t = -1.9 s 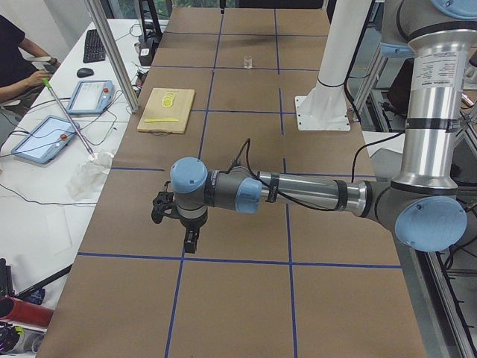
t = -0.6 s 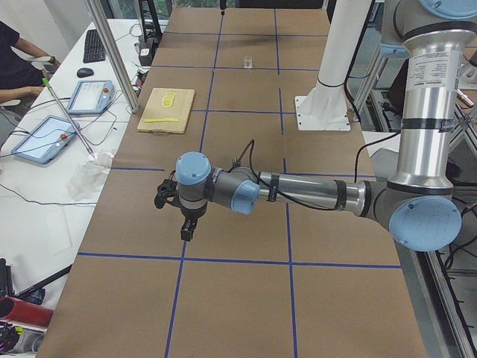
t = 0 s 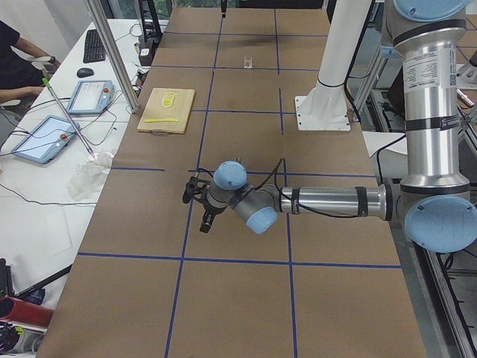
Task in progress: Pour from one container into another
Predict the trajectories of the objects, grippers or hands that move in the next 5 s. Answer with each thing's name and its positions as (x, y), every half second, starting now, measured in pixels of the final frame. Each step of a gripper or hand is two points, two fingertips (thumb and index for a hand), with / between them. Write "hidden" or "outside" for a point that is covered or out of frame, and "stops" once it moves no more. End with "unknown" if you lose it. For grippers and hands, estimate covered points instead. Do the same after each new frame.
hand on the left: (40, 87)/(43, 90) (38, 90)/(40, 93) (36, 93)/(38, 97) (30, 101)/(32, 105) (20, 118)/(21, 122) (13, 129)/(14, 133) stops
robot's left gripper: (204, 228)/(212, 206) (225, 218)/(229, 197) (237, 214)/(240, 194) (242, 211)/(246, 192) (251, 199)/(256, 182) (252, 188)/(257, 173) (251, 182)/(256, 167) (250, 179)/(254, 165) (248, 179)/(252, 165) (241, 178)/(244, 164) (237, 178)/(240, 163)

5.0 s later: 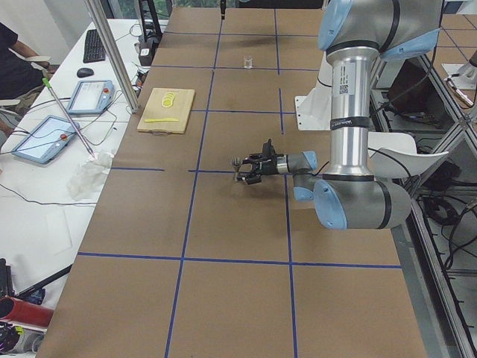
steel jigger: (236, 169) (236, 169) (236, 169) (236, 167) (235, 161) (234, 155) (235, 143) (236, 129) (236, 122) (236, 118) (236, 117)
robot's left gripper: (237, 178)/(240, 163) (236, 179)/(238, 164) (233, 179)/(235, 166) (232, 177)/(234, 167) (231, 172)/(232, 168) (230, 163)/(230, 160) (229, 146)/(230, 143) (230, 131)/(232, 129) (231, 125)/(232, 122) stops
robot's right gripper: (224, 21)/(225, 15) (224, 21)/(225, 15) (224, 21)/(225, 15) (224, 21)/(224, 15) (224, 21)/(224, 15) (223, 20)/(224, 15) (223, 20)/(223, 14) (221, 25)/(220, 19) (221, 36)/(220, 32) (232, 46)/(232, 42) (245, 54)/(246, 48)

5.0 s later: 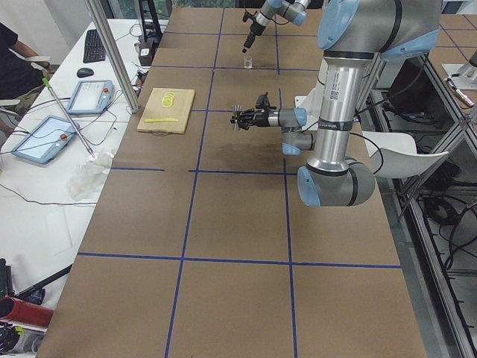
robot's right gripper: (244, 53)/(245, 48) (254, 58)/(254, 52) (254, 60)/(254, 53) (253, 62)/(253, 55) (253, 66)/(253, 57) (253, 67)/(253, 59) (250, 68)/(250, 60) (249, 69)/(249, 61) (247, 68)/(247, 60) (246, 67)/(246, 62) (244, 67)/(244, 63)

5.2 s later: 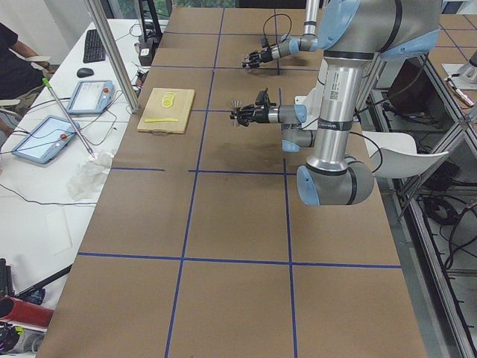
steel jigger: (236, 113) (237, 113) (236, 110) (235, 106) (234, 101) (236, 97) (237, 93) (238, 90) stops
robot's left gripper: (230, 117)/(232, 115) (231, 117)/(232, 114) (231, 115)/(232, 112) (229, 111)/(231, 108) (230, 105)/(232, 103) (233, 99)/(235, 97) (235, 97)/(237, 95) (235, 95)/(238, 93) (236, 93)/(238, 92) stops

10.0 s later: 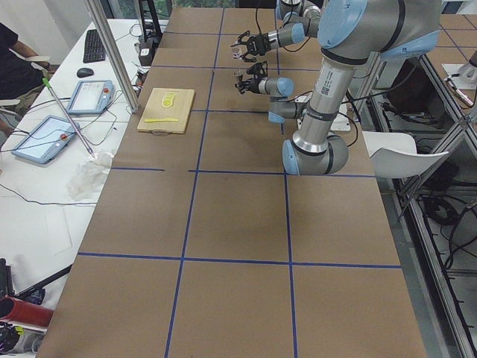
steel jigger: (239, 82) (239, 81) (239, 81) (239, 81) (239, 82) (237, 85) (231, 92) (225, 107) (221, 140) (220, 165) (220, 186)
small clear glass cup: (236, 51) (237, 51) (237, 50) (237, 49) (238, 48) (238, 46) (238, 44) (237, 41) stops
robot's left gripper: (236, 86)/(238, 84) (236, 85)/(238, 84) (236, 85)/(238, 83) (236, 85)/(238, 83) (236, 84)/(238, 82) (235, 86)/(238, 84) (228, 89)/(230, 87) (220, 110)/(222, 107) (216, 146)/(218, 143) (213, 174)/(214, 170) (214, 192)/(214, 188)
robot's right gripper: (234, 58)/(231, 49) (233, 58)/(231, 48) (233, 57)/(231, 47) (234, 58)/(232, 48) (235, 57)/(233, 47) (235, 54)/(232, 45) (236, 51)/(234, 43) (235, 49)/(233, 42) stops

